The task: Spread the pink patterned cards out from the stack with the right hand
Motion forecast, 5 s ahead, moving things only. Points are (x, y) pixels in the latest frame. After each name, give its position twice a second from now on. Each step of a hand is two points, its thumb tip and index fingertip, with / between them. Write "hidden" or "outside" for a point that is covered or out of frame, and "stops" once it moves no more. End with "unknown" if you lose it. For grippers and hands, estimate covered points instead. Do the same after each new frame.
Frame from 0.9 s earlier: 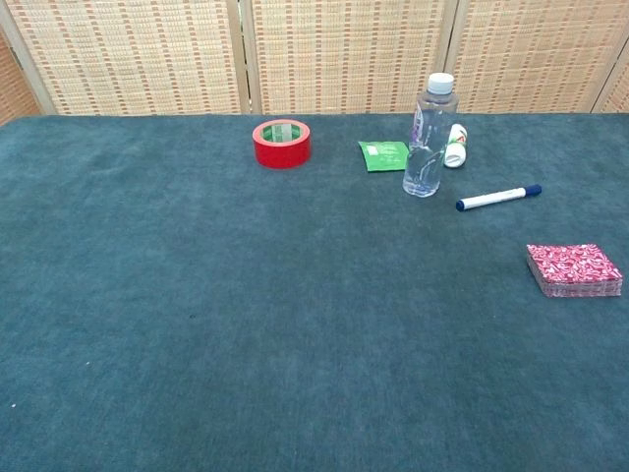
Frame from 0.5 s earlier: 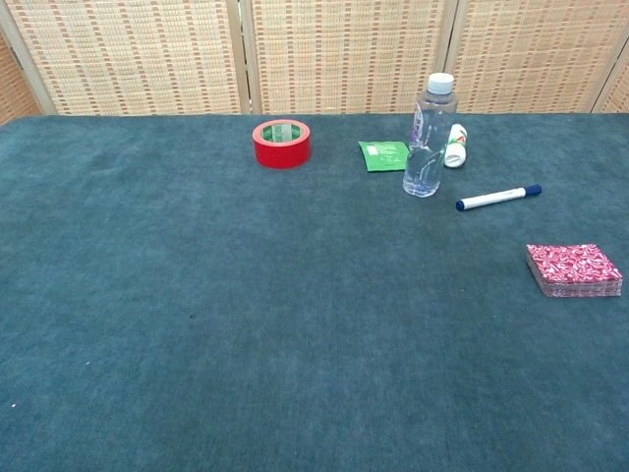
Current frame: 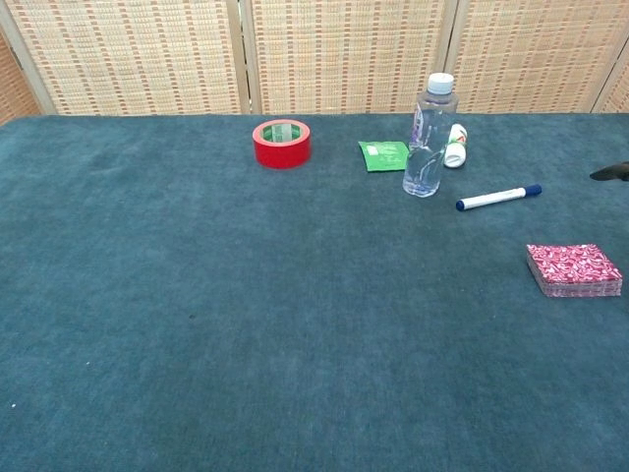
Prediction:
pink patterned card packet: (574, 265) (574, 265) (574, 265) (574, 266) (574, 266) (575, 267) (576, 269) (576, 268) (576, 265) (577, 258) (540, 258)
right robot hand: (627, 264)/(591, 176) (604, 287)/(552, 217) (593, 293)/(545, 233) (588, 294)/(543, 242) (583, 293)/(542, 246) (578, 294)/(540, 249) (576, 293)/(541, 252) (575, 291)/(542, 250) (573, 287)/(542, 245) (575, 280)/(543, 238) (538, 282)/(502, 238)

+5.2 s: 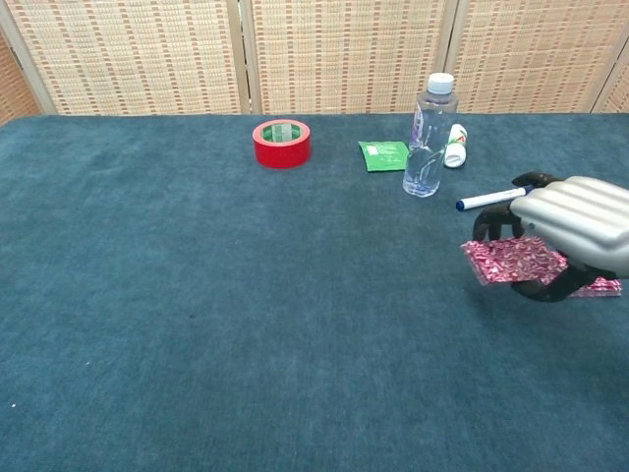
pink patterned card packet: (514, 261) (464, 295) (464, 300) stops
pink patterned card packet: (573, 271) hidden hidden (573, 271) (573, 272) (574, 274) (574, 276) (572, 272) (558, 256) (488, 232) (445, 243)
right robot hand: (512, 285)/(475, 241) (477, 315)/(430, 259) (528, 304)/(466, 229) (583, 291)/(527, 216) (582, 297)/(533, 235) (579, 298)/(539, 254) (575, 298)/(540, 255) (572, 293)/(539, 250) (556, 278)/(525, 234) (494, 255)/(460, 213) (456, 262)/(414, 208)

